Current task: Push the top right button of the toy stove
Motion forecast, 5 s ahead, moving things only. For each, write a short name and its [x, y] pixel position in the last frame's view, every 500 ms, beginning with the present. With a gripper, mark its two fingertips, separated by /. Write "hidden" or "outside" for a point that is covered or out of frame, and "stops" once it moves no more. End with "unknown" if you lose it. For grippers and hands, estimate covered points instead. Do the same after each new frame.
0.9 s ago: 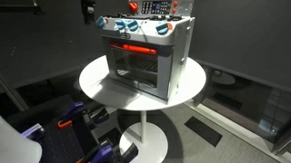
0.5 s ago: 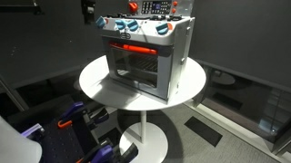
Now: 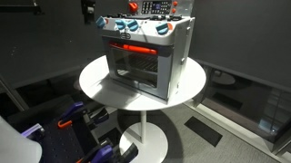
black robot gripper: [86, 24]/[92, 22] [89, 15]/[95, 14] outside outside outside outside outside outside [172, 2]/[175, 2] [172, 4]/[176, 3] [173, 5]/[177, 5]

